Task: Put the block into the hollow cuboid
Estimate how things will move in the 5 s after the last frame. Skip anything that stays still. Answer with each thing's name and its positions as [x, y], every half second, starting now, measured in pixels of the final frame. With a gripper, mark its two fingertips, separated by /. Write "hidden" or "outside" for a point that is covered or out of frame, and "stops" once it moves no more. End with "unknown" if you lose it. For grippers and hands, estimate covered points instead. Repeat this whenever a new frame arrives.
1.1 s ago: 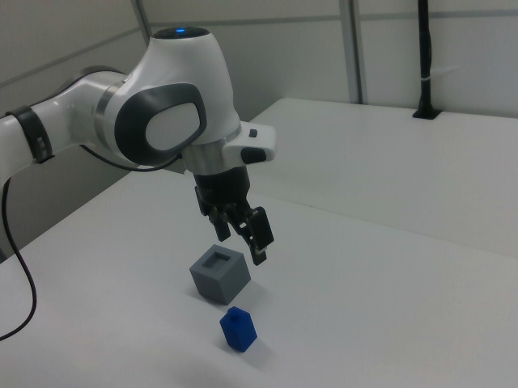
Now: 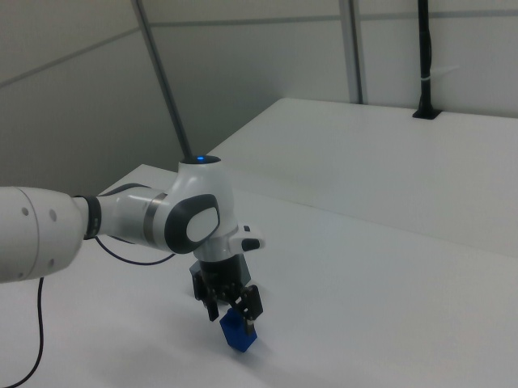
blue block: [238, 329] [234, 299] [231, 268] [227, 238] [219, 241] [215, 244] [213, 247] [211, 251] [210, 253] stops
gripper: [249, 331]/[217, 319] [248, 333]/[228, 323] [255, 290]/[239, 283] [234, 239]/[217, 235] [223, 242]/[207, 239] [219, 250]/[204, 245] [216, 252]/[202, 246] [215, 252]/[202, 246] [214, 252]/[200, 247] [216, 258]/[200, 253] [222, 243]/[195, 234]

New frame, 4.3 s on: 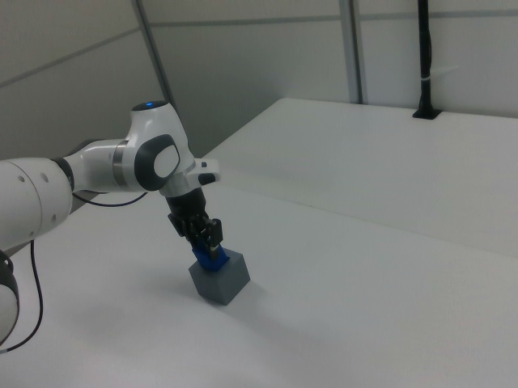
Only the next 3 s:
gripper: [215, 256]/[200, 252] [221, 255]/[195, 247] [229, 225]/[202, 215] [232, 228]/[206, 217] [231, 235]/[204, 224] [247, 238]/[220, 226] [245, 233]/[217, 220]

